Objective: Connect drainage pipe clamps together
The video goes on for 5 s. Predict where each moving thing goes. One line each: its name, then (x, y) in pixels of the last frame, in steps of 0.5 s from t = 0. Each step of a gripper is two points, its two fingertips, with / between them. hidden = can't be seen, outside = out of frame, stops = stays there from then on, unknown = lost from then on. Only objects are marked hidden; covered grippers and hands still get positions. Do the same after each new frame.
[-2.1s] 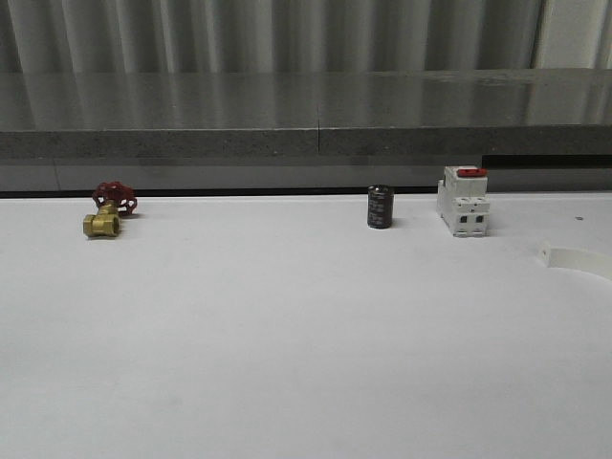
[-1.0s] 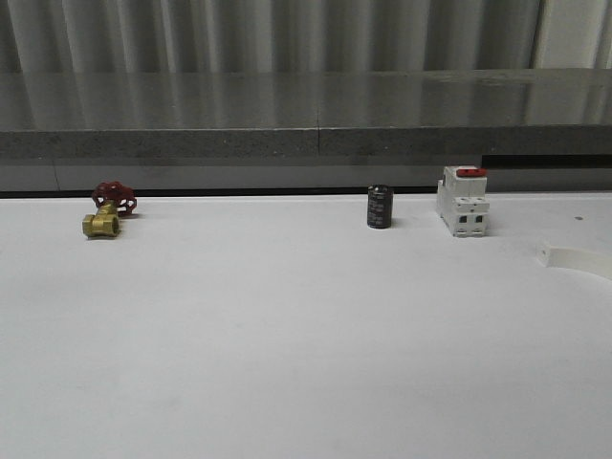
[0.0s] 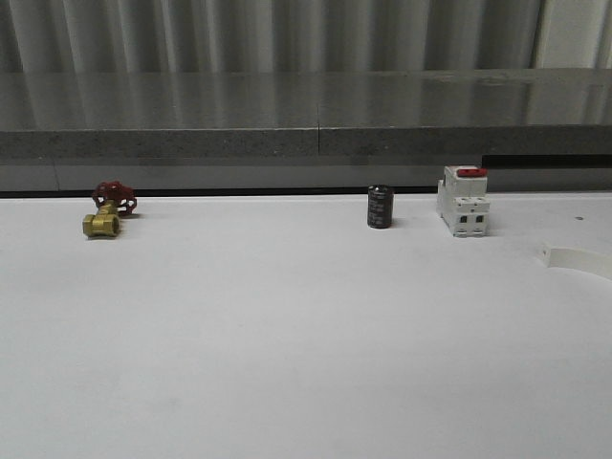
white half-ring pipe clamp: hidden hidden hidden hidden hidden hidden hidden hidden (4, 174) (165, 206) (216, 280)
robot's left gripper: outside outside outside outside outside outside outside outside outside (112, 219)/(132, 216) (167, 288)/(188, 287)

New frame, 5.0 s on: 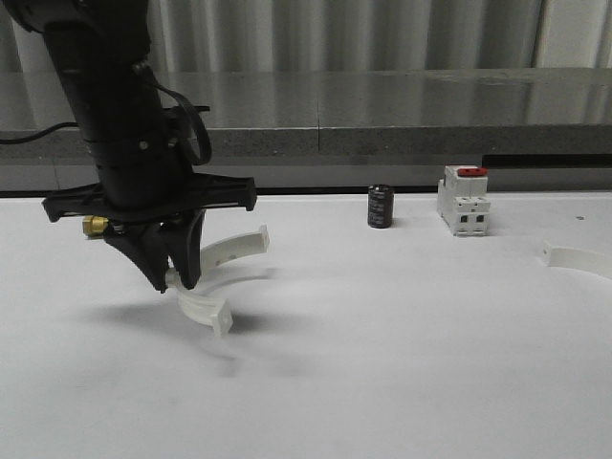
white half-ring pipe clamp: (216, 280) (215, 298) (214, 314) stops
robot's left gripper: (167, 288)/(188, 287) (168, 314)/(189, 314) (142, 317)/(213, 316) (136, 217)/(213, 214) (12, 16)/(90, 8) outside outside stops

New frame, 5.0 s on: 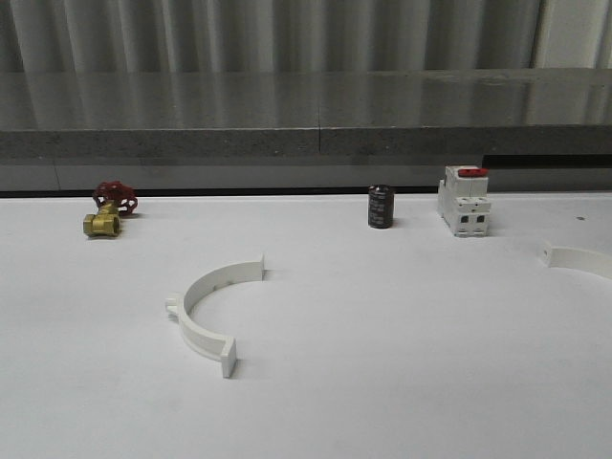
white half-ring pipe clamp: (597, 283) (597, 283) (597, 283) (597, 283) (599, 282) (601, 282) (599, 278) (565, 261) (461, 252) (401, 263) (348, 275)
robot's right gripper: outside outside outside outside outside outside outside (607, 259)/outside (489, 257)/(514, 259) (395, 273)/(419, 275) (346, 291)/(370, 294)

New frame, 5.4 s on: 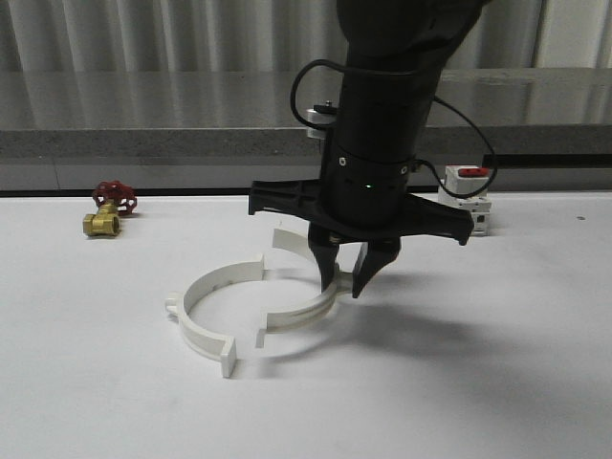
white half-ring pipe clamp: (305, 285) (296, 282) (299, 303) (293, 305) (290, 306) (284, 309) (283, 313) stops
robot's right gripper: (334, 289)/(357, 294) (326, 287)/(349, 292) (330, 305)/(353, 310) (327, 312)/(350, 317) (322, 312)/(345, 318) (317, 315)/(340, 321) (310, 314)/(344, 323) (303, 311)/(346, 323) (291, 302)/(362, 315) (320, 149)/(392, 161) (559, 53)/outside

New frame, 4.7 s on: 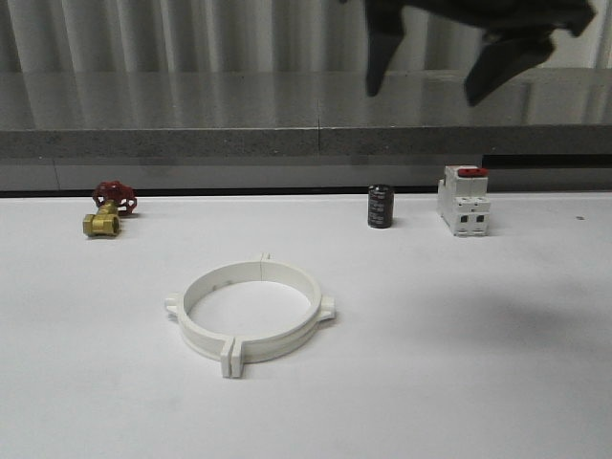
robot's right gripper: (389, 89)/(465, 99) outside outside stops

